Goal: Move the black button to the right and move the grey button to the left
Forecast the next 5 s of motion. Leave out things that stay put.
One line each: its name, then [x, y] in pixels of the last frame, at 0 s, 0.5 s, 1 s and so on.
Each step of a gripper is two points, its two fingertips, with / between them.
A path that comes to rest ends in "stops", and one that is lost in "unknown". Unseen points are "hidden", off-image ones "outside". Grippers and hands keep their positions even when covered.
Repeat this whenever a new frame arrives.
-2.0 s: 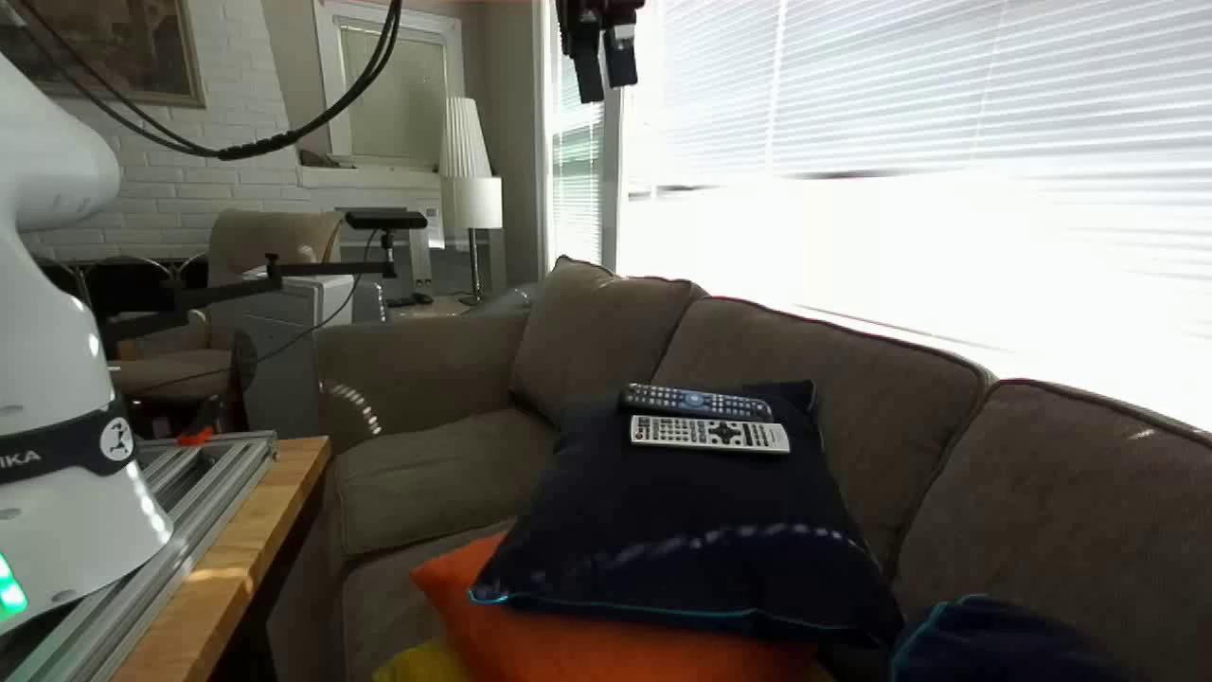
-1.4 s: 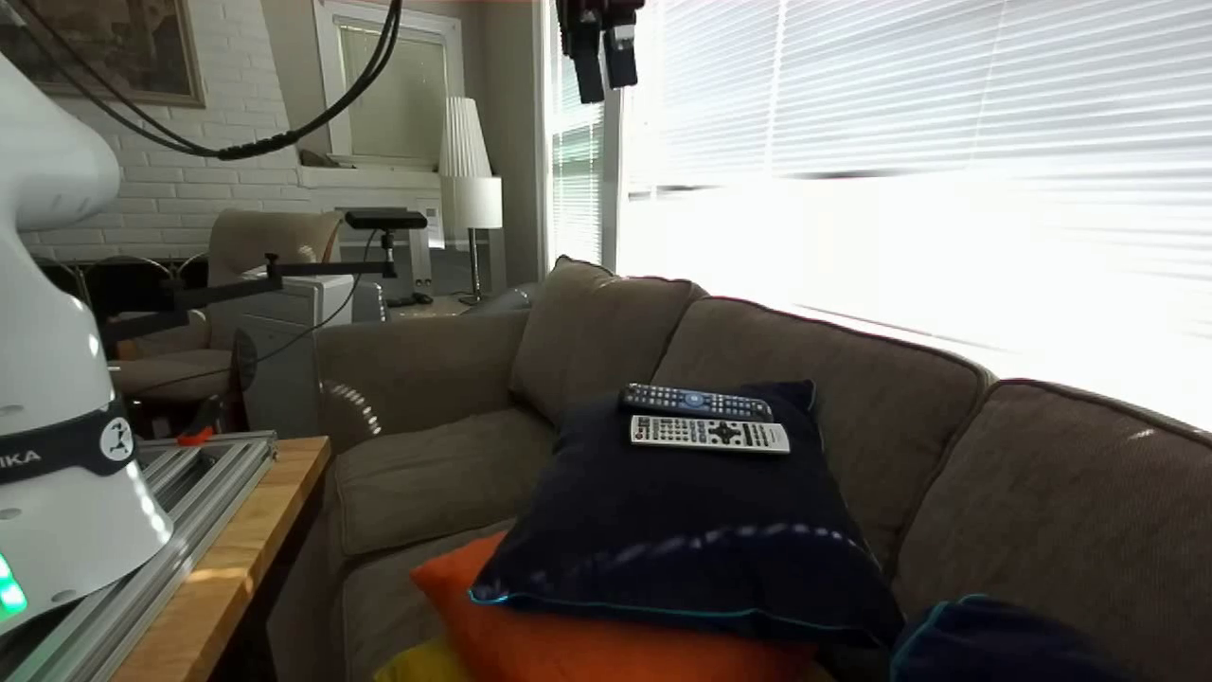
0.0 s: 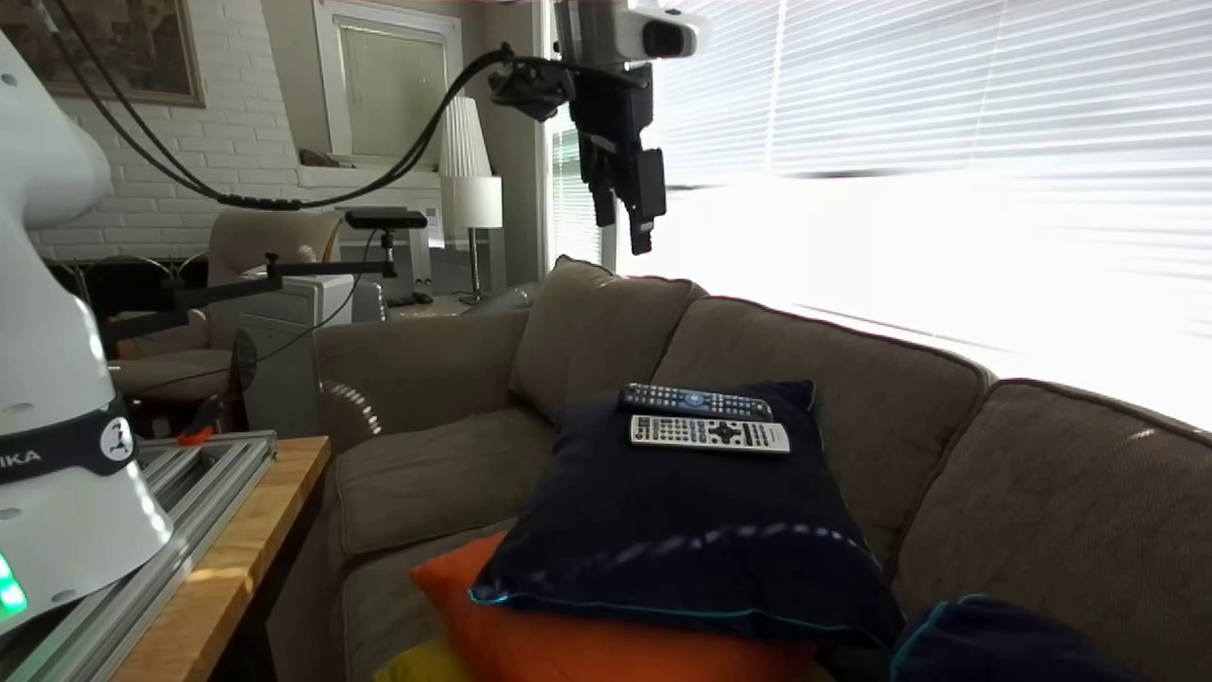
black remote control: [695, 402] [695, 402] [695, 402] [695, 402] [695, 402] [695, 402] [696, 402] [697, 402] [711, 374] [717, 364] [688, 402]
gripper: [642, 252]/[609, 226] [638, 263]/[605, 236] [649, 324]/[614, 296] [677, 375]/[642, 346] [688, 394]/[661, 360] [692, 405]/[669, 368] [688, 417]/[673, 378] [683, 419]/[675, 394] [701, 382]/[692, 358] [705, 369]/[694, 345] [672, 413]/[660, 387]

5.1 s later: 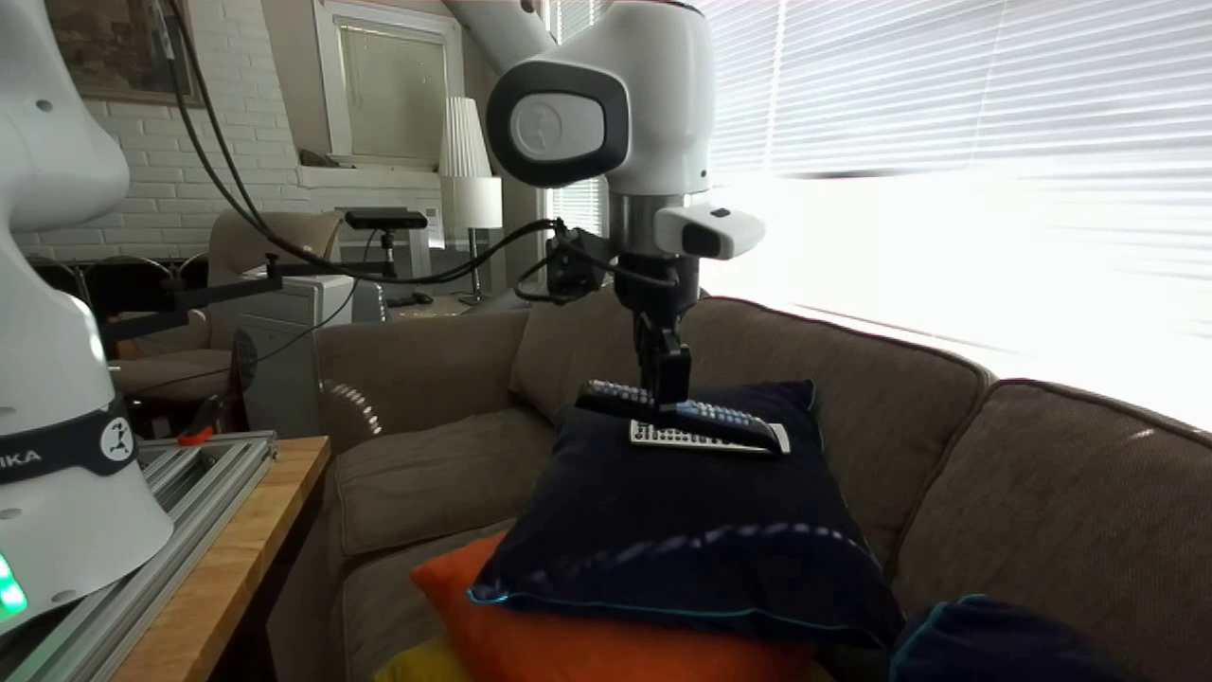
black remote control: [678, 415] [692, 457] [695, 461] stops
gripper: [664, 426]/[653, 399] [679, 464]/[665, 435] [688, 469]/[672, 441] [687, 471]/[668, 436] [702, 458]/[676, 415] [725, 415]/[696, 376] [719, 427]/[692, 387] [717, 442]/[691, 400] [719, 445]/[693, 403] stops

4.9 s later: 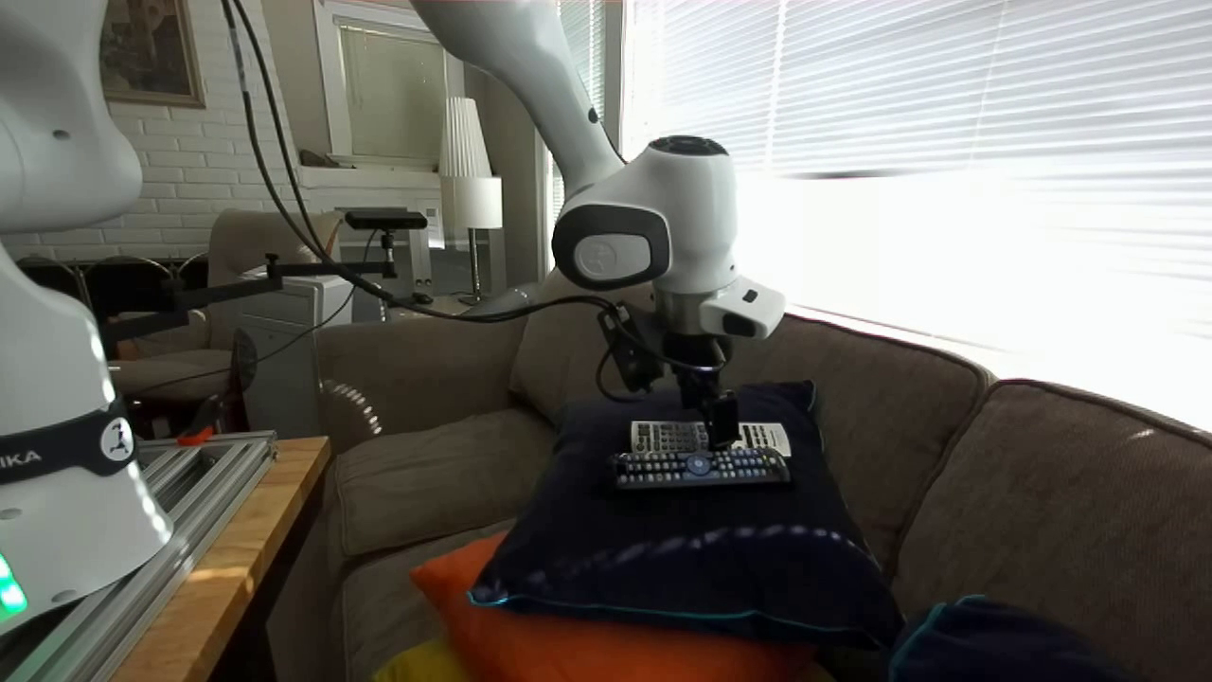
grey remote control: [710, 439] [710, 440] [712, 443] [703, 413] [695, 383] [691, 373] [701, 385] [678, 390] stops
gripper: [717, 452]/[691, 409] [716, 456]/[699, 428] [715, 443]/[705, 428] [718, 398]/[713, 391] [703, 362]/[698, 357] [696, 361]/[691, 356] [715, 349]/[710, 344] [711, 355]/[705, 350] [712, 347]/[689, 330] [697, 302]/[659, 280] [689, 251]/[644, 235]

